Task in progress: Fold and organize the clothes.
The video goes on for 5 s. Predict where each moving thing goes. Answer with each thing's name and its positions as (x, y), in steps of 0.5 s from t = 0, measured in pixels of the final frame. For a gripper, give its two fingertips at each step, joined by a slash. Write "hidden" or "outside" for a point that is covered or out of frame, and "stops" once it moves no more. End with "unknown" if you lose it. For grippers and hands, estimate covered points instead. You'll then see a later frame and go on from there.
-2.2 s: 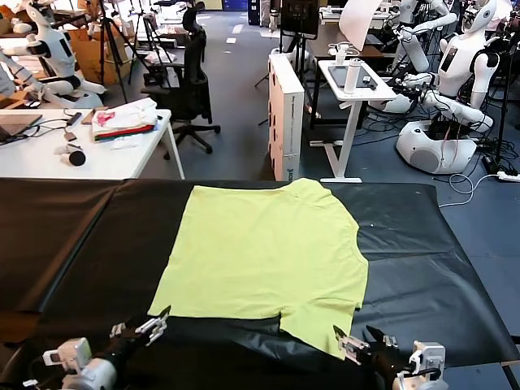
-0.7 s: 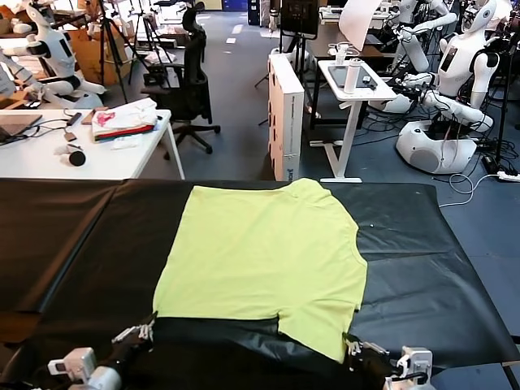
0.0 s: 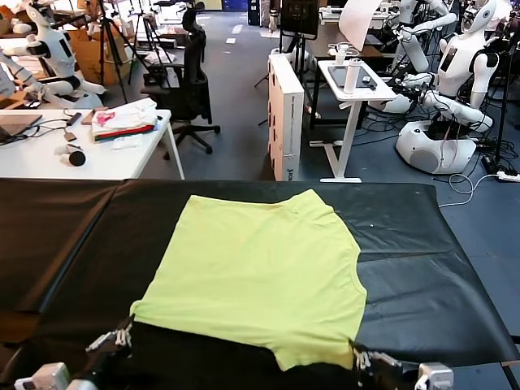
lime green T-shirt: (260, 278) (261, 253) (265, 248) (265, 246) (265, 244) (264, 244) (264, 246) (263, 248) (261, 253) (257, 268) (252, 273)
robot's left gripper: (135, 309)/(139, 308) (150, 270)/(153, 269) (168, 252)/(171, 251) (165, 246)/(168, 246) (156, 251)/(172, 247) (148, 268)/(178, 263) (148, 274)/(178, 269) (161, 271)/(165, 271) (148, 282)/(151, 281) (141, 301)/(144, 301) (119, 316)/(137, 312)
robot's right gripper: (344, 308)/(341, 308) (346, 268)/(344, 267) (342, 251)/(339, 251) (336, 248)/(334, 248) (348, 250)/(323, 251) (366, 278)/(335, 285) (357, 294)/(334, 300) (349, 298)/(346, 299) (358, 315)/(355, 316) (360, 321)/(357, 322) (364, 318)/(338, 325)

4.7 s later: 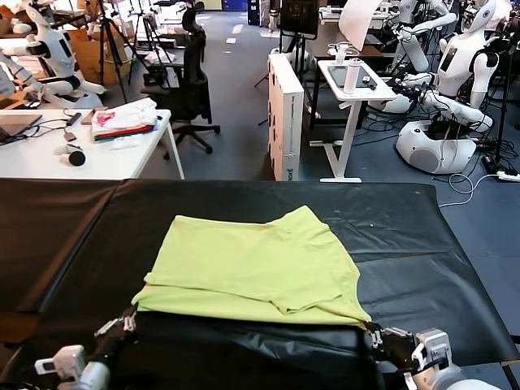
lime green T-shirt: (255, 271) (250, 275) (247, 278) (248, 278) (248, 278) (243, 279) (238, 281) stops
robot's left gripper: (136, 306)/(139, 305) (97, 319)/(135, 312) (106, 279)/(142, 272) (110, 268)/(145, 264) (115, 283)/(150, 286) (92, 299)/(130, 303) (88, 301)/(129, 301) (117, 243)/(151, 244) (144, 223)/(172, 225) (156, 207)/(182, 208) (157, 213)/(181, 214)
robot's right gripper: (359, 323)/(355, 324) (363, 308)/(331, 317) (367, 259)/(337, 264) (371, 248)/(341, 250) (369, 249)/(339, 251) (373, 249)/(344, 251) (369, 245)/(339, 247) (347, 241)/(318, 245) (329, 228)/(302, 234) (327, 231)/(301, 234) (323, 231)/(301, 234)

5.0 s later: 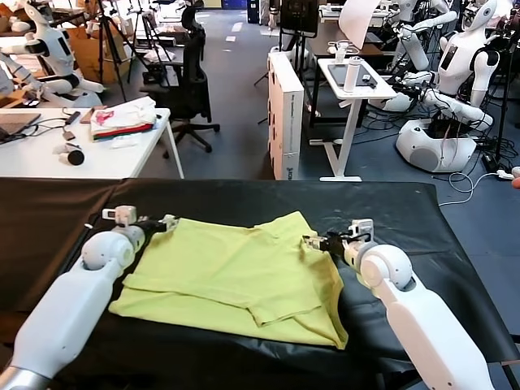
lime green T-shirt: (236, 281) (236, 281) (236, 278) (235, 279) (233, 286) (231, 290) stops
robot's left gripper: (157, 213)/(181, 214) (171, 213)/(174, 213) (158, 209)/(161, 209) (138, 214)/(141, 214) (139, 237)/(142, 237) (129, 261)/(132, 261) (120, 276)/(130, 276) (91, 271)/(125, 269) (112, 252)/(142, 250) (129, 246)/(158, 245) (145, 247)/(154, 247)
robot's right gripper: (323, 231)/(301, 234) (314, 234)/(312, 234) (318, 223)/(316, 223) (320, 234)/(318, 234) (326, 266)/(323, 266) (319, 287)/(317, 288) (326, 289)/(311, 294) (347, 267)/(317, 272) (344, 261)/(316, 261) (339, 262)/(311, 263) (332, 263)/(316, 263)

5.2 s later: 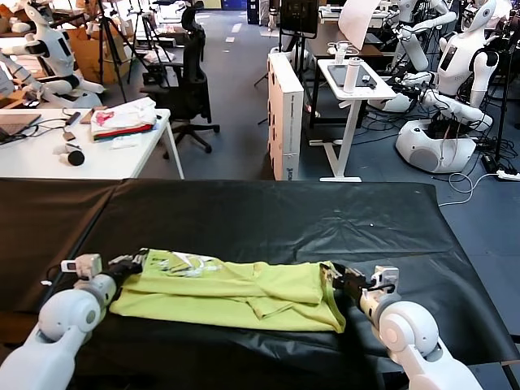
lime green T-shirt: (230, 292) (230, 292) (230, 292) (229, 285) (228, 279) (228, 274) (228, 273) (228, 273) (227, 273) (219, 273) (212, 273)
robot's left gripper: (146, 249)/(152, 248) (135, 246)/(155, 244) (141, 249)/(154, 248) (139, 245)/(141, 245) (135, 241)/(138, 241) (116, 243)/(145, 237) (124, 272)/(149, 262) (128, 276)/(150, 265) (137, 274)/(157, 262) (141, 273)/(154, 266) (145, 270)/(148, 268)
robot's right gripper: (328, 263)/(318, 263) (324, 263)/(321, 263) (325, 261)/(322, 261) (325, 251)/(322, 251) (325, 242)/(322, 242) (345, 235)/(318, 236) (363, 227)/(333, 230) (367, 231)/(336, 234) (363, 232)/(333, 235) stops

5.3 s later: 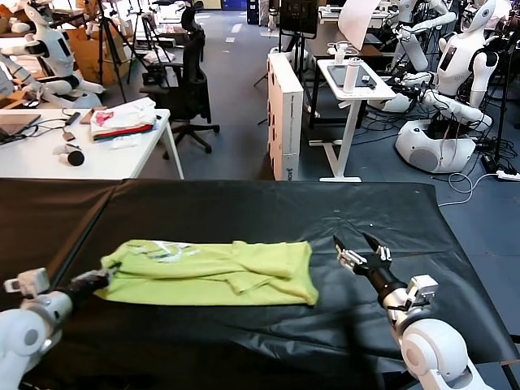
lime green T-shirt: (207, 273) (202, 273) (231, 271) (234, 271) (238, 272) stops
robot's left gripper: (120, 262)/(124, 261) (138, 264)/(141, 263) (213, 250)/(216, 249) (253, 262)/(256, 261) (264, 267)/(267, 266) (272, 266)/(275, 265) (273, 274)/(293, 268) (284, 257)/(310, 253) (213, 232)/(241, 230) (196, 243)/(225, 240) (194, 248)/(223, 246)
robot's right gripper: (361, 232)/(331, 234) (365, 234)/(334, 236) (384, 246)/(352, 246) (385, 252)/(352, 252) (382, 253)/(350, 253) (382, 254)/(350, 254) (375, 253)/(343, 254) (350, 252)/(320, 260) (306, 249)/(279, 266) (289, 239)/(266, 259) (317, 235)/(290, 250)

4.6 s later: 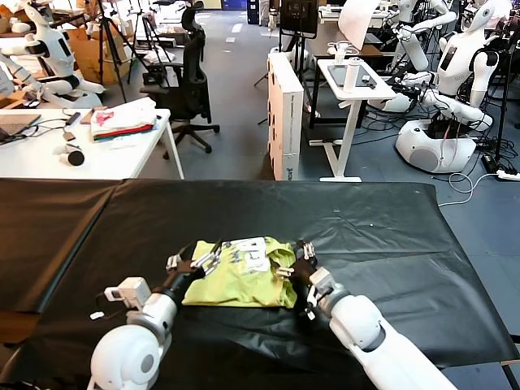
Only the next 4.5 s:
lime green T-shirt: (241, 274) (241, 274) (241, 274) (242, 273) (248, 271) (248, 271) (248, 271) (249, 270) (223, 268) (164, 255)
robot's left gripper: (196, 244)/(225, 242) (192, 249)/(221, 246) (188, 249)/(217, 246) (189, 253)/(218, 250) (187, 257)/(216, 254) (190, 259)/(218, 257) (195, 267)/(218, 260) (204, 267)/(215, 262) (191, 262)/(194, 261) (107, 236)/(112, 235)
robot's right gripper: (292, 238)/(268, 258) (326, 236)/(298, 248) (315, 241)/(288, 257) (298, 234)/(273, 250) (320, 234)/(292, 244) (339, 245)/(308, 253) (367, 253)/(333, 258) (368, 253)/(334, 258) (367, 255)/(333, 259) (361, 256)/(328, 260)

